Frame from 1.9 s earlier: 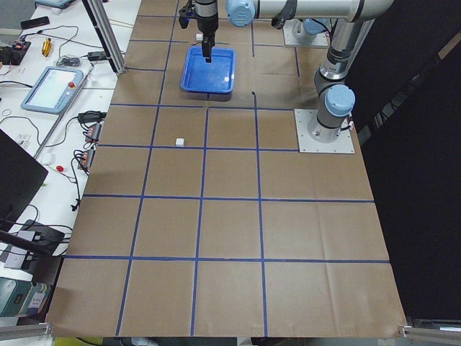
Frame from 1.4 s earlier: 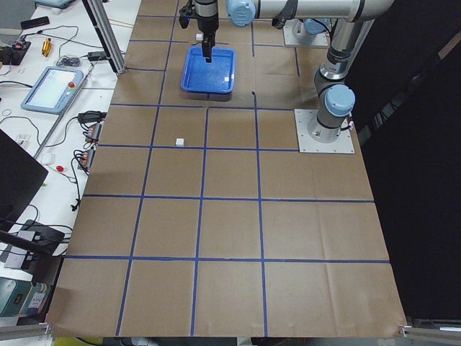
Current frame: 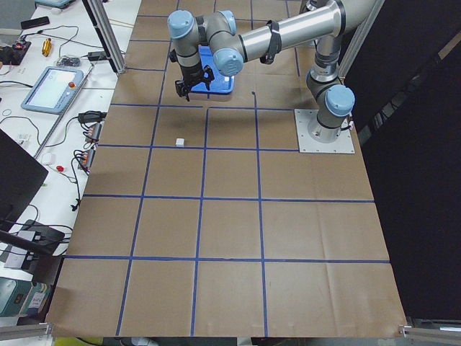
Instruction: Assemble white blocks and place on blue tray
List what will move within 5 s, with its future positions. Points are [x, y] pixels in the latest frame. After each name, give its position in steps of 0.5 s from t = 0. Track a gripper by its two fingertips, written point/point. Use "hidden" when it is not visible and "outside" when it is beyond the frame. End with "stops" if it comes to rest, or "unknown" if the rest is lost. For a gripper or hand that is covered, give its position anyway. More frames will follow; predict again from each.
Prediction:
white block: [180, 142] [180, 142] [180, 142] [180, 142] [180, 142] [180, 142] [180, 142] [180, 142] [179, 141] [189, 111] [199, 81]
robot's left gripper: [191, 98]/[209, 87] [176, 118]/[197, 115] [174, 134]/[194, 133] [175, 140]/[194, 140] [175, 142]/[194, 142] [175, 142]/[191, 143] [175, 143]/[191, 144] [179, 144]/[186, 145] [177, 138]/[184, 139] [180, 107]/[187, 108] [196, 78]/[202, 79]
robot's right gripper: outside outside outside outside [201, 12]/[186, 14] [204, 24]/[189, 24] [206, 31]/[191, 31] [209, 38]/[195, 38] [209, 38]/[195, 38] [206, 39]/[197, 39] [201, 37]/[196, 37]

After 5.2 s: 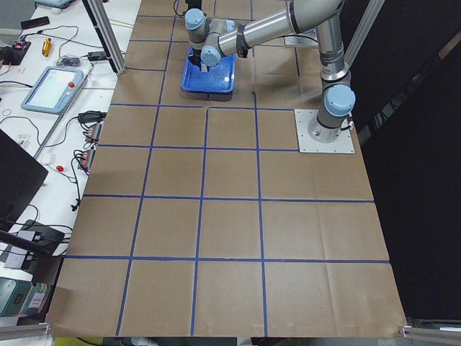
white block: hidden [193, 17] [195, 14] [199, 18] [204, 28] [209, 38] [212, 47] [212, 54] [212, 61] [212, 66] [213, 67]
robot's left gripper: [202, 70]/[209, 71] [207, 71]/[213, 71] [209, 73]/[216, 73] [210, 73]/[217, 73] [205, 63]/[222, 62] [209, 53]/[226, 49] [211, 49]/[229, 43] [214, 51]/[228, 42] [214, 49]/[221, 37] stops
robot's right gripper: [198, 34]/[193, 33] [196, 21]/[190, 20] [199, 16]/[193, 15] [200, 16]/[194, 15] [207, 23]/[201, 22] [214, 38]/[208, 37] [216, 53]/[210, 52] [215, 62]/[209, 61] [215, 67]/[209, 66] stops

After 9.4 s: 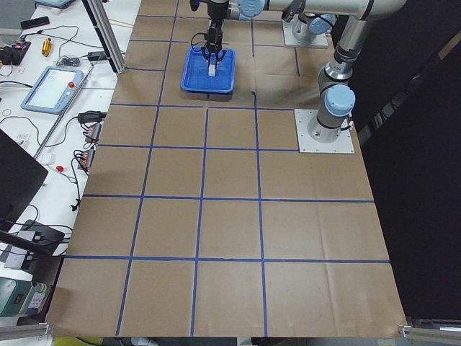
robot's right gripper: [216, 70]/[210, 69] [216, 70]/[210, 69] [217, 71]/[211, 70] [217, 71]/[211, 70] [218, 70]/[210, 69] [221, 69]/[206, 67] [219, 66]/[204, 64] [218, 65]/[203, 62] [218, 57]/[203, 55] [219, 40]/[204, 37] [220, 20]/[208, 14]

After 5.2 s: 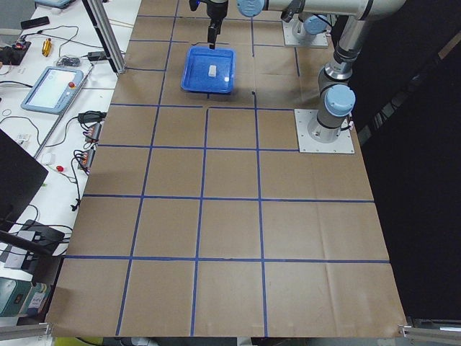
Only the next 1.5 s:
robot's right gripper: [221, 14]/[212, 6] outside outside outside

